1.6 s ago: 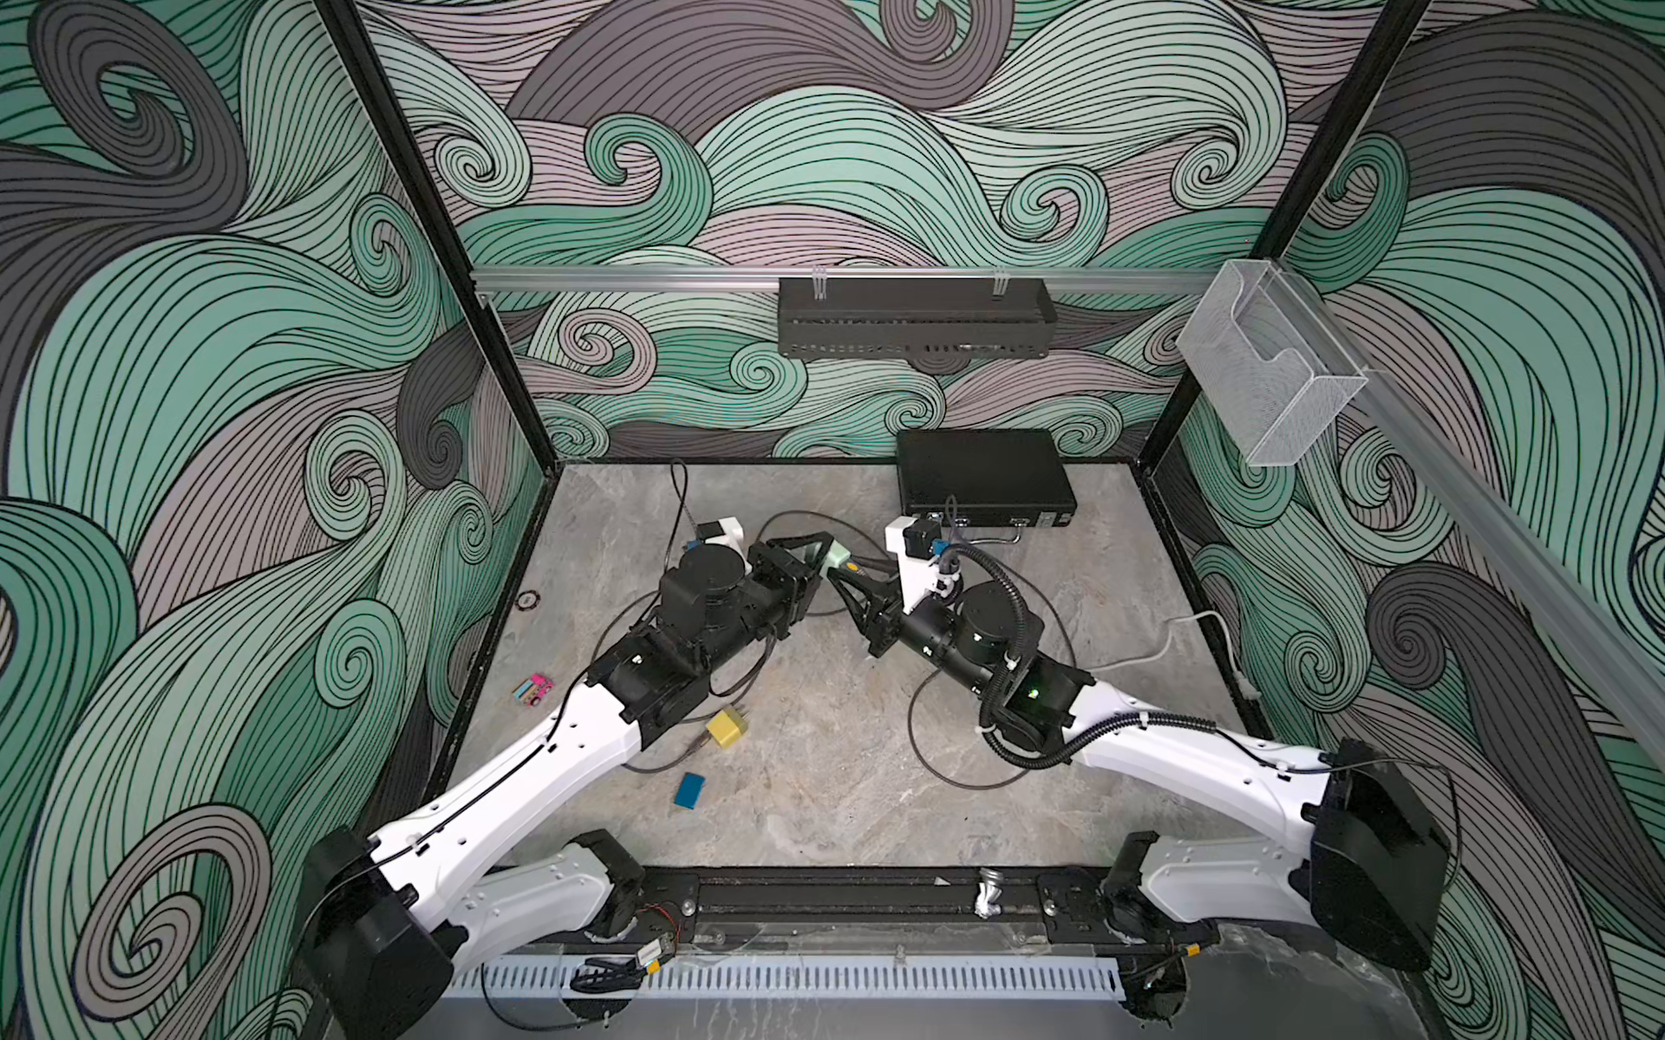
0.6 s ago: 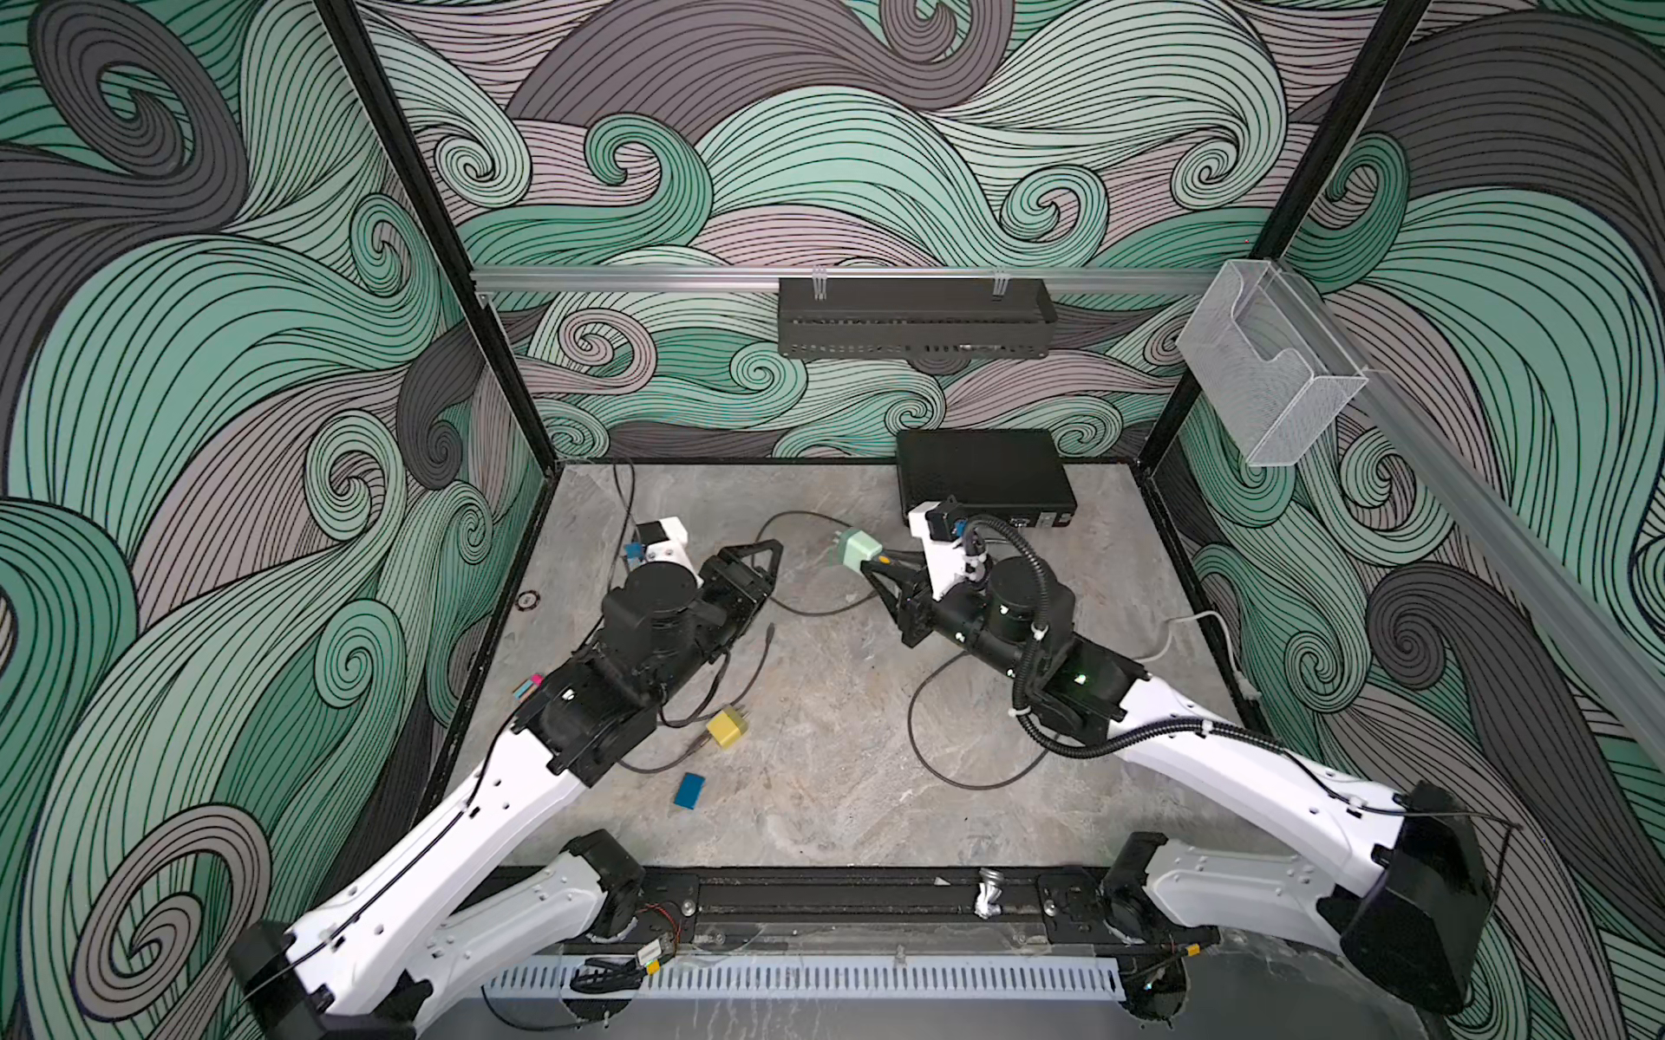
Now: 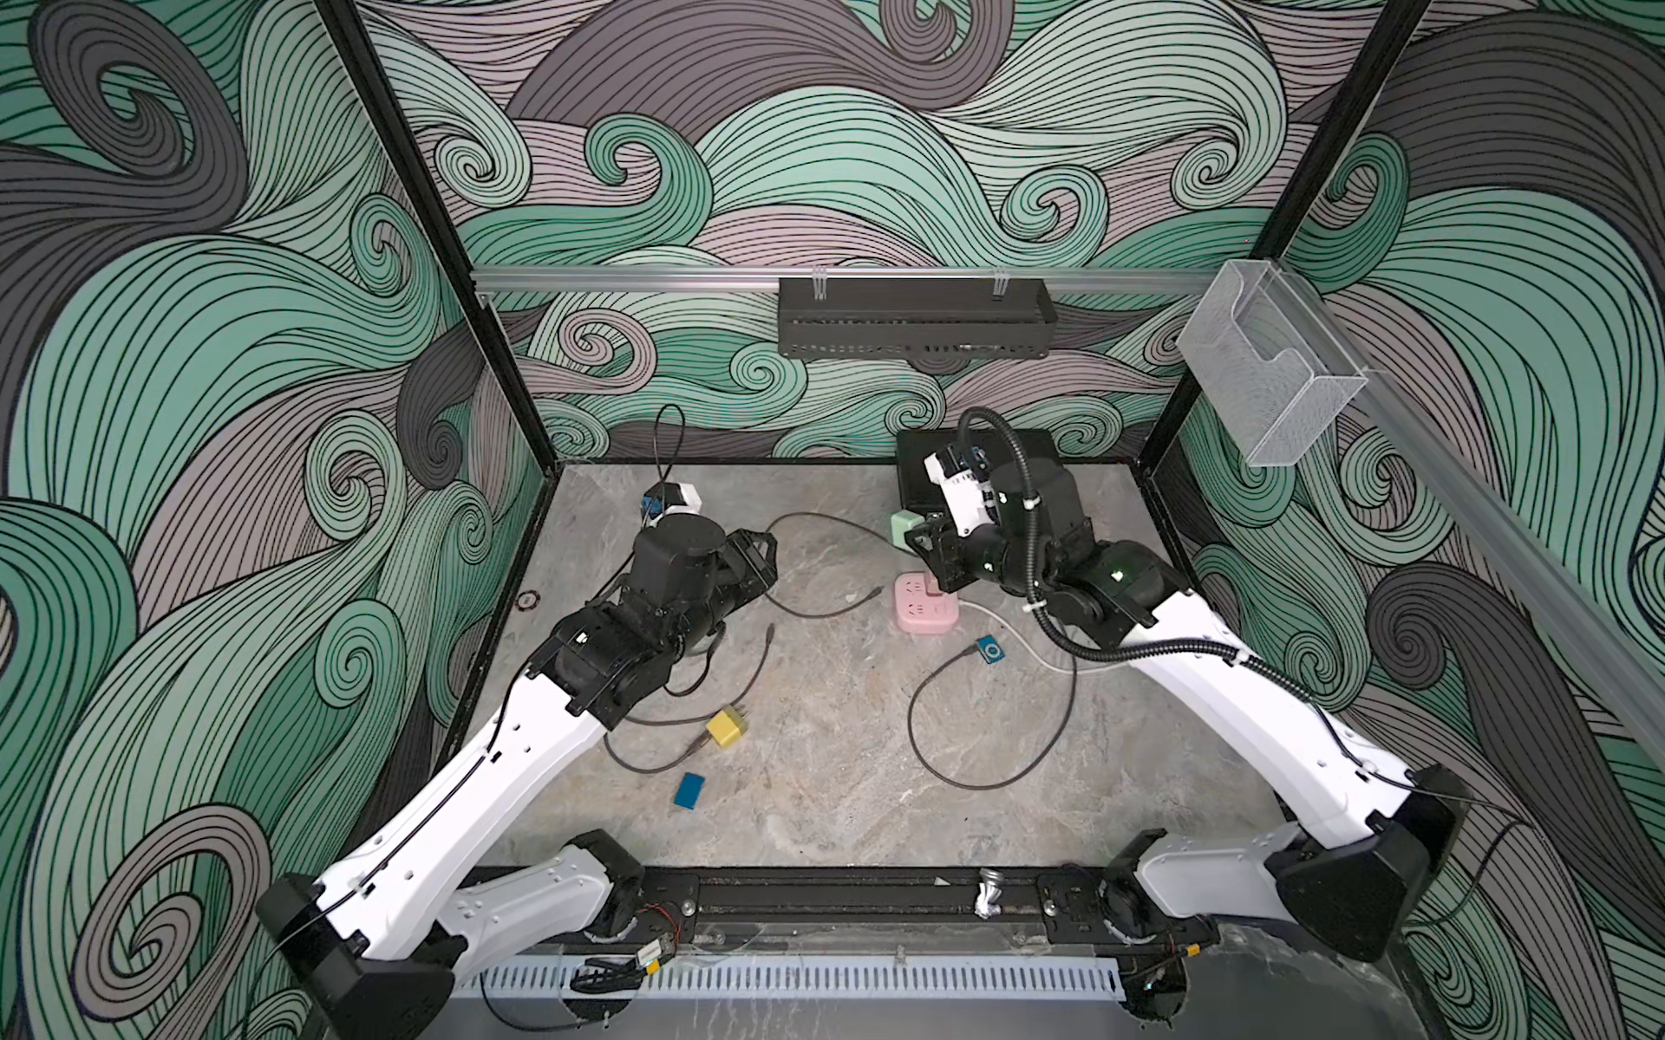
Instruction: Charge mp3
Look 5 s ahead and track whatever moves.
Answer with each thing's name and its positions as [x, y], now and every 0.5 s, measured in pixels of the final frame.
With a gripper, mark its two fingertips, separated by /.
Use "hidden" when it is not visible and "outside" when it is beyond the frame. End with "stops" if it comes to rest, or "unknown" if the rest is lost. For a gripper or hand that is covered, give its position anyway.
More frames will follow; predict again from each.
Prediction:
green charger: [905, 528] [867, 529] [830, 530] [828, 535] [851, 543] [874, 551] [904, 567] [914, 578] stops
robot's left gripper: [744, 556]/[771, 539] [767, 566]/[790, 553] [788, 580]/[802, 572] [770, 589]/[780, 584] [735, 594]/[745, 587] [715, 608]/[725, 600] [732, 606]/[742, 598] [739, 607]/[748, 599] [748, 605]/[758, 596] [751, 604]/[761, 596] [787, 583]/[800, 575]
robot's right gripper: [908, 537]/[921, 531] [867, 497]/[878, 490] [832, 517]/[843, 510] [825, 523]/[835, 515] [832, 536]/[841, 528] [878, 550]/[888, 542] [899, 571]/[909, 563] [912, 571]/[924, 564] stops

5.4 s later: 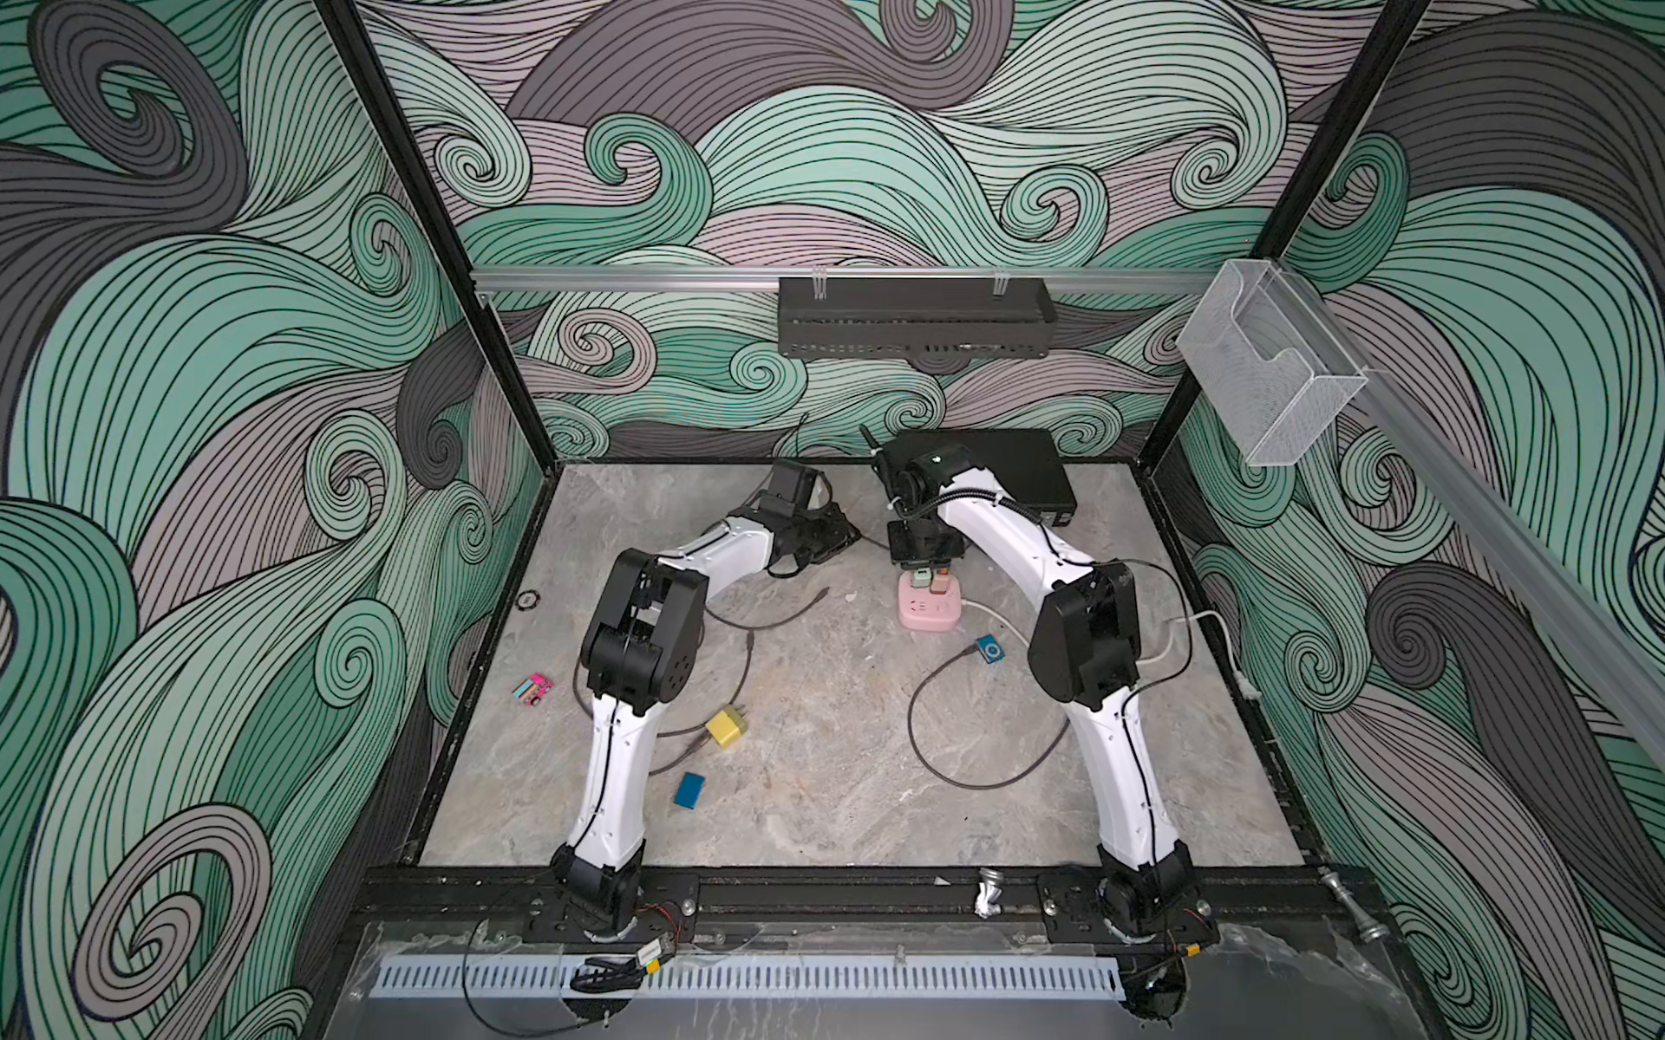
robot's left gripper: [848, 543]/[861, 535] [867, 550]/[879, 543] [868, 552]/[880, 545] [867, 555]/[879, 548] [862, 565]/[874, 559] [870, 572]/[882, 566] [875, 571]/[886, 564] [872, 574]/[884, 568] [868, 577]/[879, 572] [886, 567]/[896, 563] [904, 561]/[915, 558]
robot's right gripper: [917, 567]/[931, 566] [921, 570]/[934, 569] [920, 571]/[933, 571] [917, 569]/[930, 570] [919, 570]/[933, 571] [920, 565]/[933, 566] [919, 564]/[932, 565] [896, 575]/[927, 573] [888, 567]/[908, 565] [945, 579]/[967, 578] [943, 575]/[965, 577]

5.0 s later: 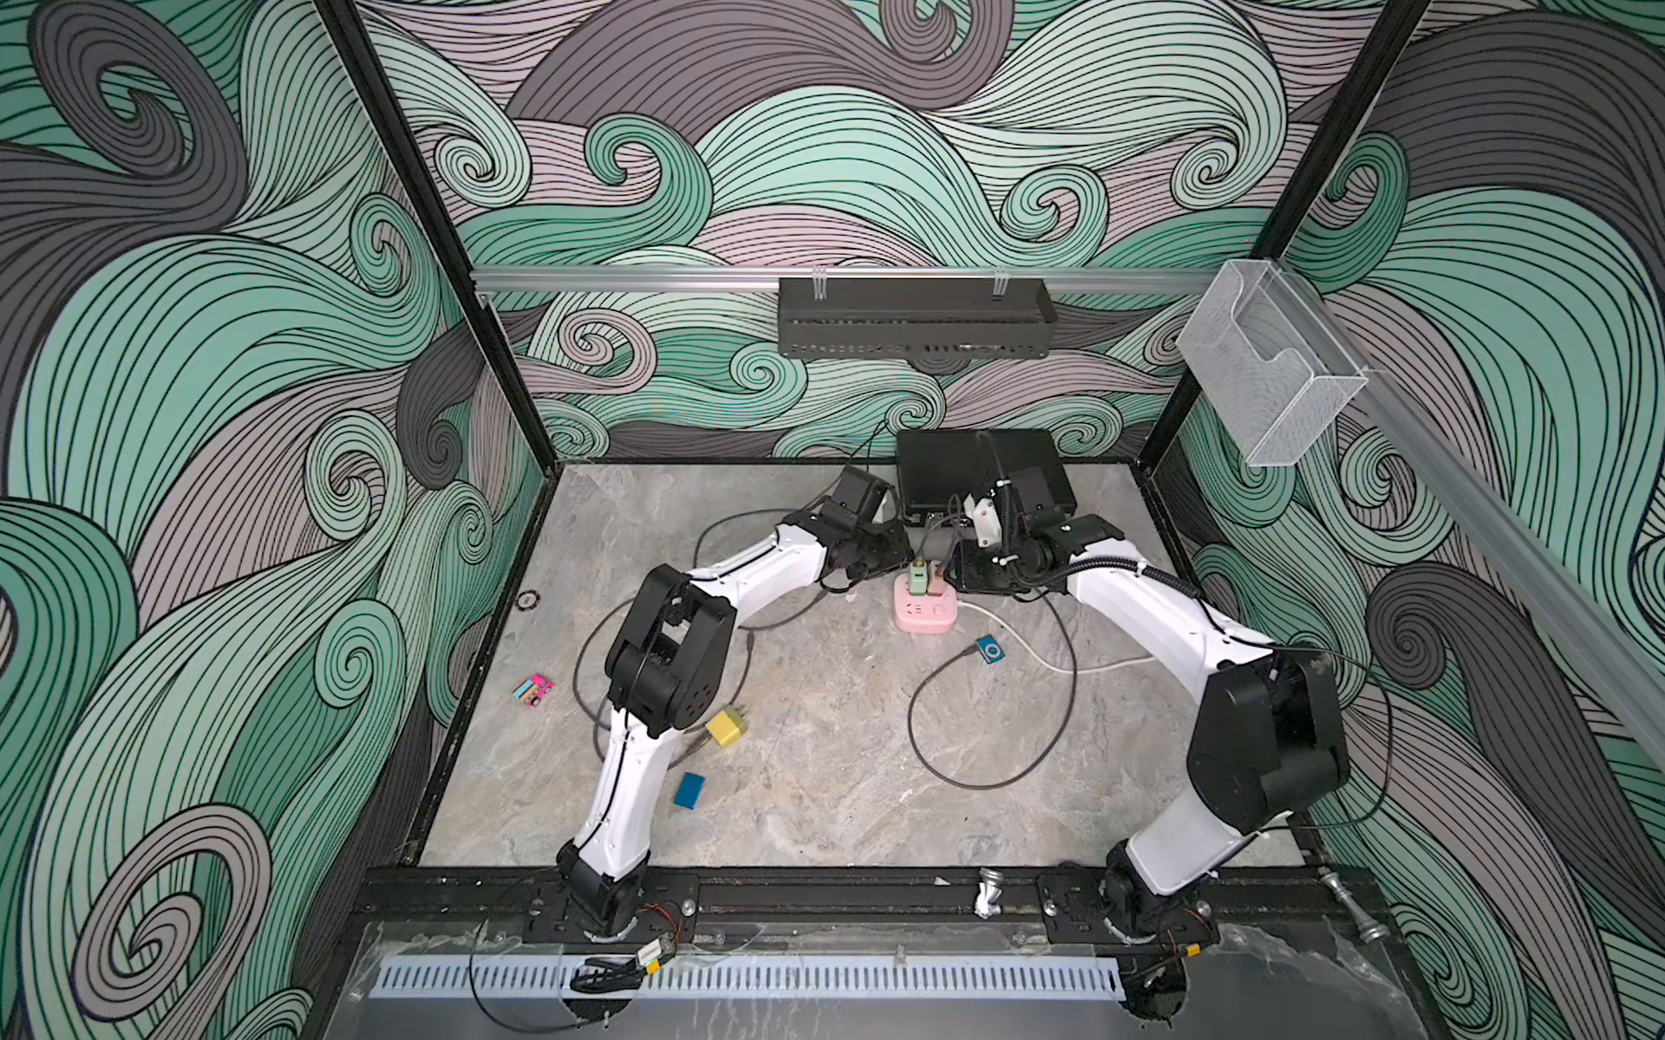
robot's left gripper: [905, 560]/[915, 557] [902, 567]/[912, 564] [903, 574]/[912, 571] [904, 573]/[912, 571] [904, 576]/[911, 574] [902, 581]/[908, 579] [905, 582]/[910, 581] [905, 582]/[910, 582] [888, 585]/[905, 582] [824, 600]/[848, 602] [796, 603]/[818, 607]
robot's right gripper: [945, 576]/[967, 578] [934, 583]/[957, 585] [935, 577]/[954, 578] [931, 573]/[945, 572] [928, 573]/[941, 572] [908, 601]/[936, 598] [908, 602]/[936, 600] [908, 609]/[934, 607] [916, 608]/[946, 601] [936, 614]/[971, 606] [933, 567]/[970, 561]

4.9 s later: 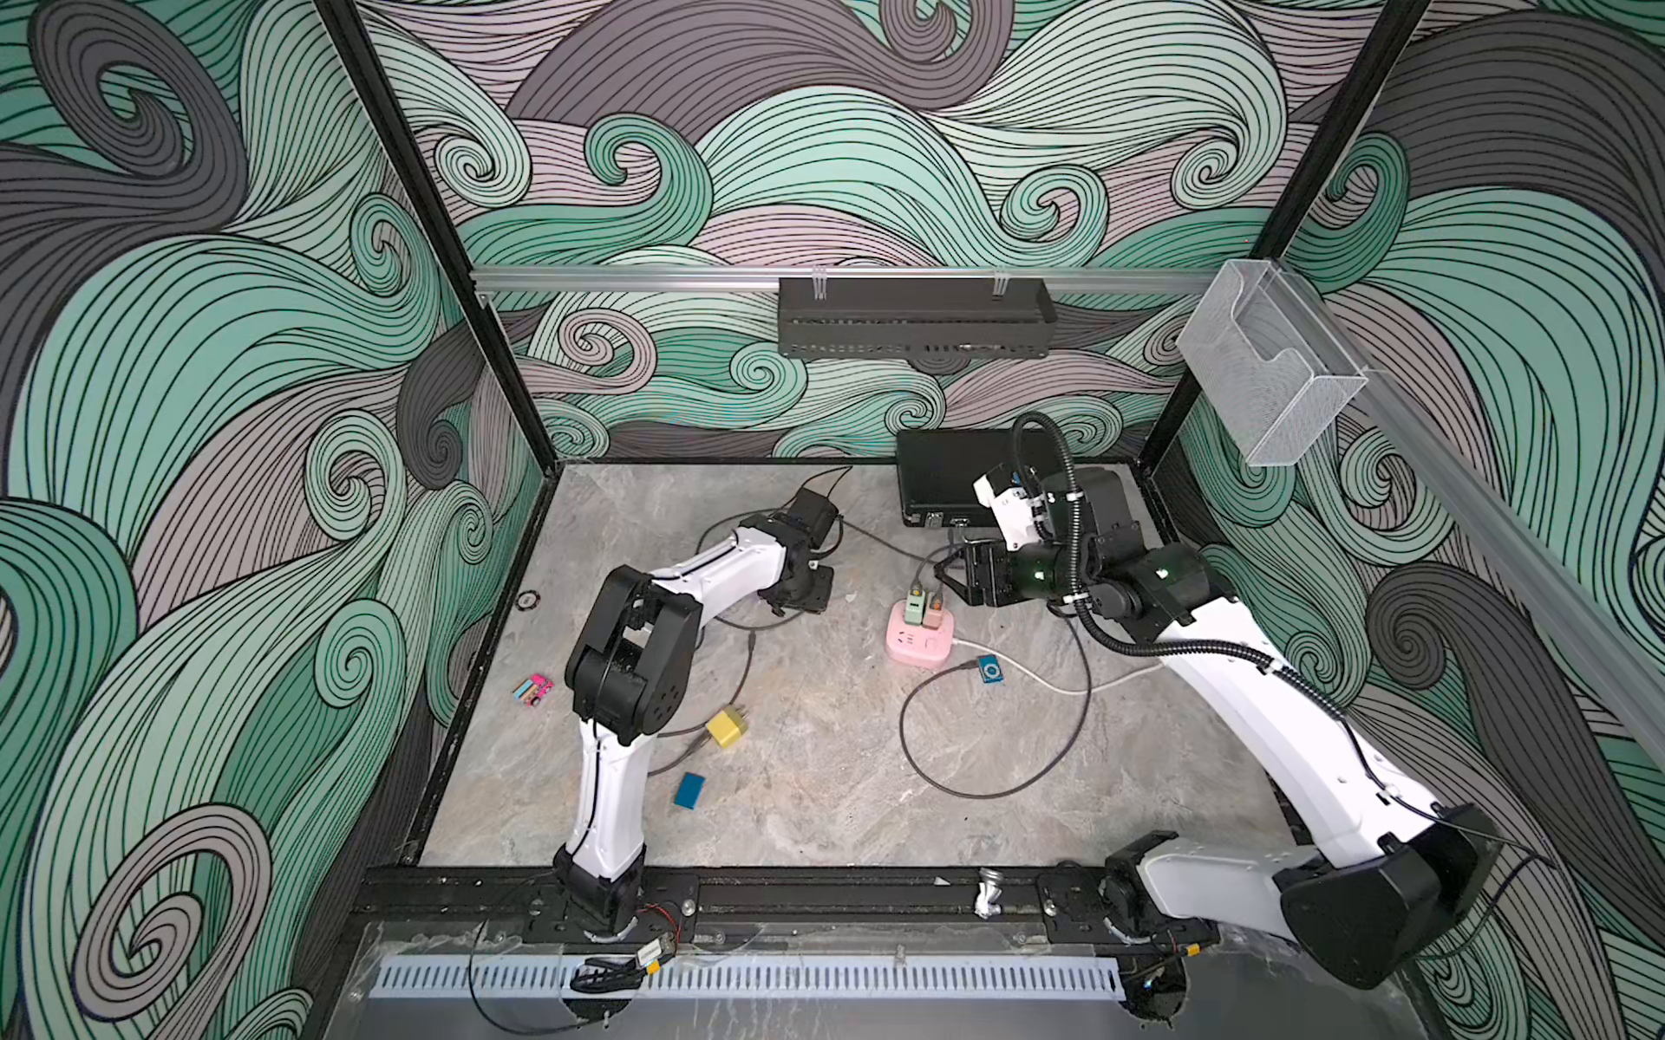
green charger's dark cable: [786, 554] [786, 554] [786, 554] [786, 554] [786, 554] [797, 561] [807, 562] [809, 570] [814, 582] [822, 592] [826, 597]
robot's left gripper: [796, 599]/[819, 604] [801, 613]/[817, 618] [808, 615]/[810, 616] [798, 609]/[811, 616] [797, 613]/[807, 619] [819, 609]/[820, 610] [828, 576]/[830, 577] [835, 515]/[836, 515] [830, 525]/[831, 525] [825, 543]/[826, 543] [834, 552]/[835, 553]
robot's right gripper: [937, 571]/[973, 565] [920, 554]/[954, 550] [916, 567]/[949, 562] [913, 576]/[947, 571] [912, 576]/[946, 571] [915, 576]/[949, 569] [913, 583]/[945, 578] [854, 586]/[880, 579] [825, 589]/[848, 574] [817, 584]/[837, 562] [811, 583]/[819, 573]

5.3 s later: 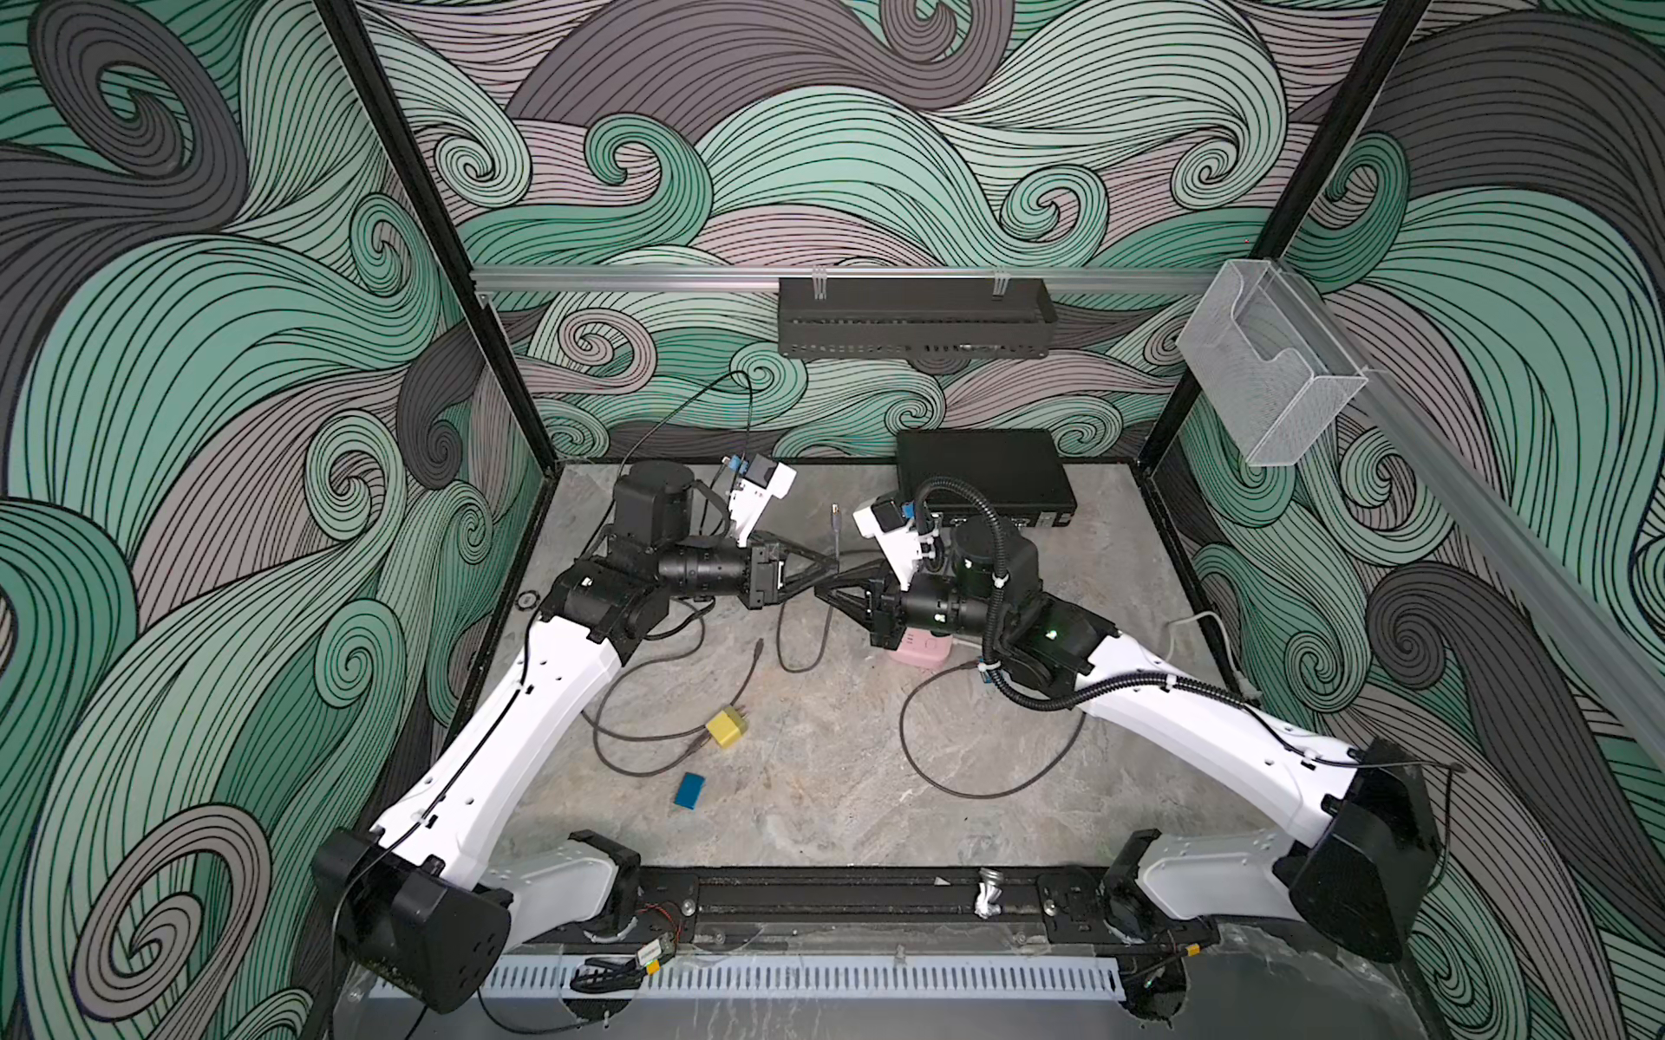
green charger's dark cable: [827, 601] [837, 621] [842, 635] [844, 643] [845, 645] [845, 646] [845, 647] [846, 641] [847, 635] [848, 629] [856, 624]
robot's left gripper: [832, 565]/[837, 568] [806, 568]/[814, 577] [811, 564]/[820, 572] [819, 579]/[825, 585] [819, 598]/[820, 600] [818, 598]/[821, 602] [818, 598]/[819, 599] [829, 590]/[831, 590] [830, 551]/[832, 550] [829, 529]/[831, 529] [839, 532]/[841, 531]
robot's right gripper: [817, 589]/[817, 587] [851, 621]/[852, 619] [841, 655]/[842, 653] [825, 669]/[826, 667] [829, 666]/[830, 664] [830, 669]/[831, 667] [830, 667]/[843, 631] [863, 598]/[886, 584] [848, 555]/[858, 556] [852, 549]/[858, 559] [851, 526]/[849, 538]

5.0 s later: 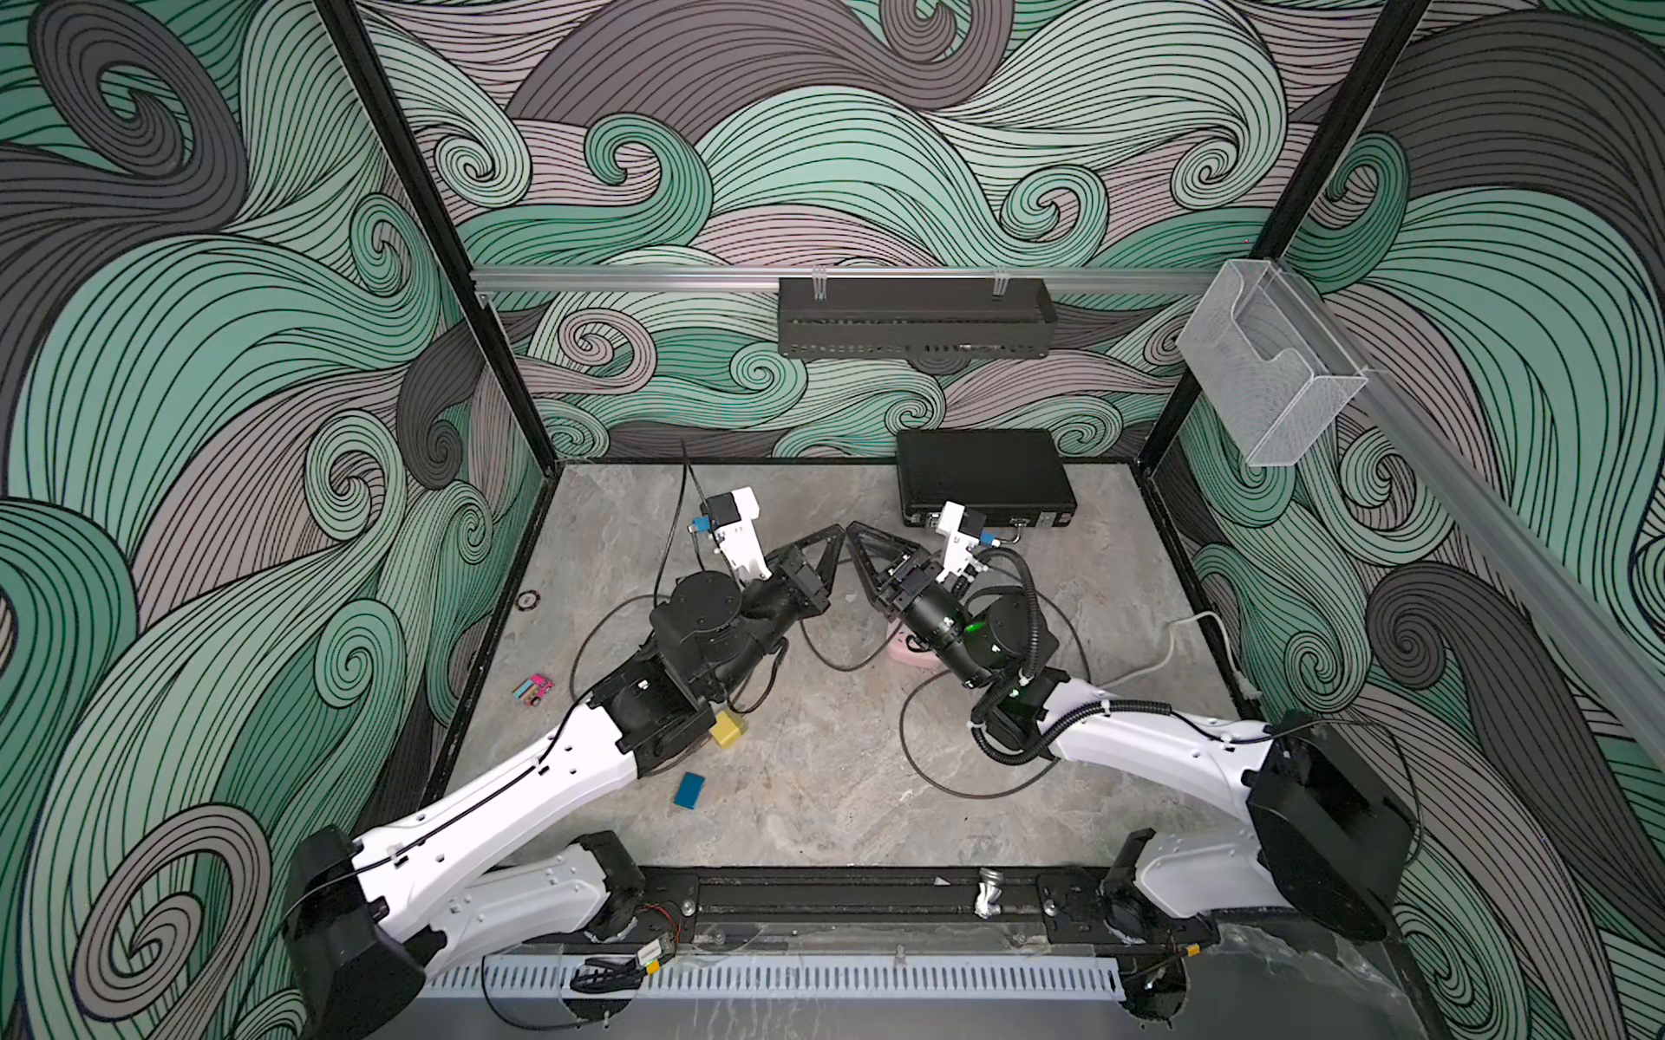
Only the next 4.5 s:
green charger's dark cable: [856, 624] [877, 624] [882, 614] [883, 615] [884, 616] [884, 616] [884, 616] [887, 614] [889, 612] [899, 607]
robot's left gripper: [839, 532]/[841, 531] [850, 532]/[852, 531] [795, 543]/[821, 534] [716, 684]/[746, 681] [673, 794]/[706, 787] [670, 813]/[703, 803] [678, 794]/[708, 787] [697, 796]/[714, 791] [704, 757]/[721, 757] [752, 732]/[767, 741]
robot's right gripper: [851, 526]/[849, 538] [858, 517]/[857, 518] [887, 531]/[887, 532] [876, 572]/[878, 572] [886, 575]/[888, 576] [887, 575]/[889, 575] [890, 576]/[892, 576] [897, 578]/[899, 578] [906, 586]/[908, 586] [945, 584]/[946, 584]

